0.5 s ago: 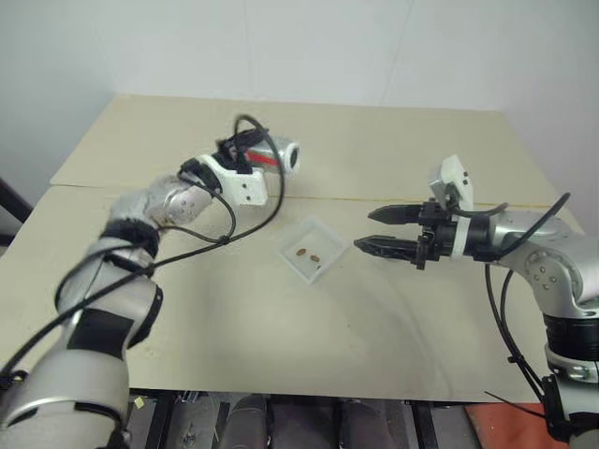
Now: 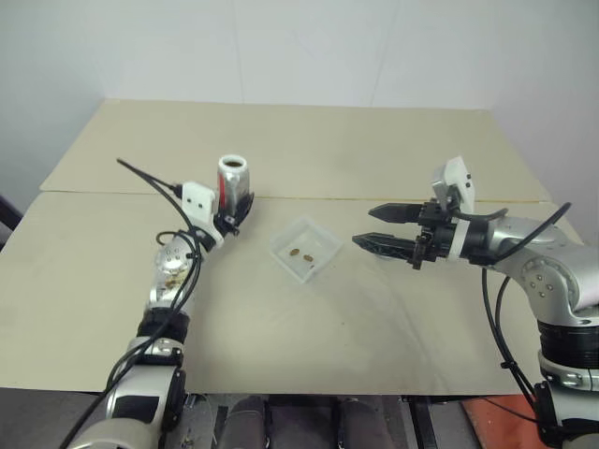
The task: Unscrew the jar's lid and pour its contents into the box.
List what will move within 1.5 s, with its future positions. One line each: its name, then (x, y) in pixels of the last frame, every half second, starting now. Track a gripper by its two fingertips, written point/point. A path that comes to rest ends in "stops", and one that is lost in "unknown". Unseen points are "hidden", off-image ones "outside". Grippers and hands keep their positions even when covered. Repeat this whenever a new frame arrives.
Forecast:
silver jar with red stripe: (234, 186) (238, 207) (235, 215) (228, 216)
left gripper: (219, 188)/(254, 193) (219, 207)/(261, 212) (210, 216)/(261, 225) (206, 220)/(253, 234)

